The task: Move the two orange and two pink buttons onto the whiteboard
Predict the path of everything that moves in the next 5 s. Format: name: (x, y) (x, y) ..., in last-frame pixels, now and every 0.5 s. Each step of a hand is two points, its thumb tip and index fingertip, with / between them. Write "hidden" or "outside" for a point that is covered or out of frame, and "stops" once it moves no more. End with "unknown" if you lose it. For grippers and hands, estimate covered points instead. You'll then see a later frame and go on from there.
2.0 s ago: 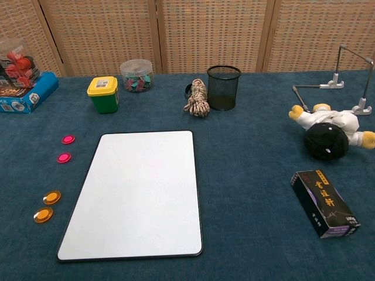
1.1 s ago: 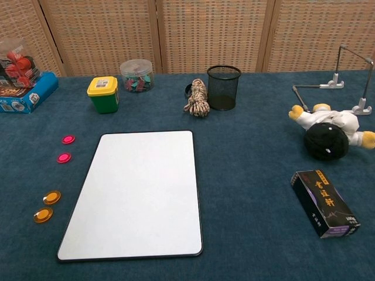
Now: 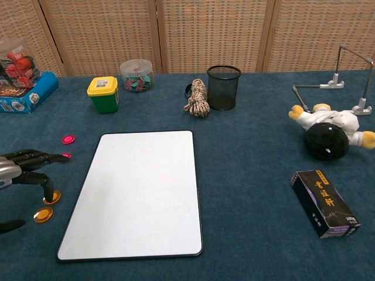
orange button: (43, 215) (43, 215) (41, 215) (41, 196) (81, 186) (98, 196) stops
orange button: (52, 197) (52, 197) (52, 197) (52, 197) (52, 197) (52, 197) (52, 197) (53, 197) (49, 194) (66, 165) (102, 173)
robot hand: (25, 222)/(50, 201) (32, 226)/(55, 205) (37, 225)/(52, 210) (38, 205)/(52, 190) (65, 192)/(89, 165) (58, 200)/(93, 160) (46, 204)/(68, 181) (47, 205)/(62, 191) (47, 204)/(58, 191) (65, 174)/(75, 162) (96, 177)/(112, 160)

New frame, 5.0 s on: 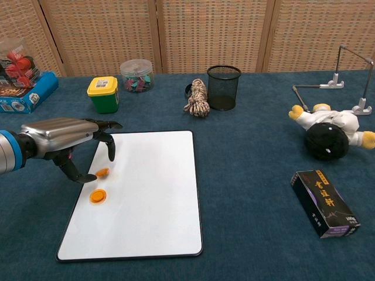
pink button: (64, 157) (64, 157) (64, 157) (64, 157) (62, 159) (70, 148) (106, 154) (130, 176) (132, 184) (137, 193) (137, 193)
robot hand: (96, 177)/(112, 160) (56, 167)/(74, 146) (47, 164)/(64, 145) (53, 167)/(68, 150) (56, 167)/(68, 154) (66, 155)/(75, 143) (101, 161)/(112, 149) (125, 183)/(137, 170) (127, 192)/(139, 179) (125, 190)/(149, 163) (73, 151)/(93, 128)

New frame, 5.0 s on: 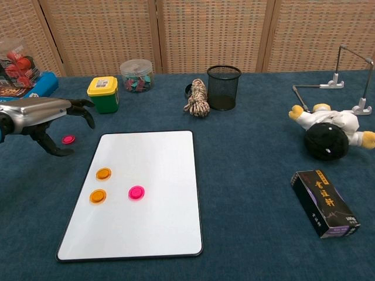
pink button: (69, 139) (69, 139) (69, 139) (69, 139) (66, 142) (70, 130) (111, 136) (132, 160) (133, 166) (134, 167) (136, 169)
robot hand: (73, 151)/(93, 128) (55, 147)/(72, 128) (60, 146)/(74, 131) (60, 148)/(73, 134) (63, 148)/(71, 138) (66, 135)/(74, 125) (106, 142)/(116, 130) (127, 166)/(137, 155) (130, 172)/(139, 161) (130, 174)/(139, 163) (127, 168)/(145, 137)

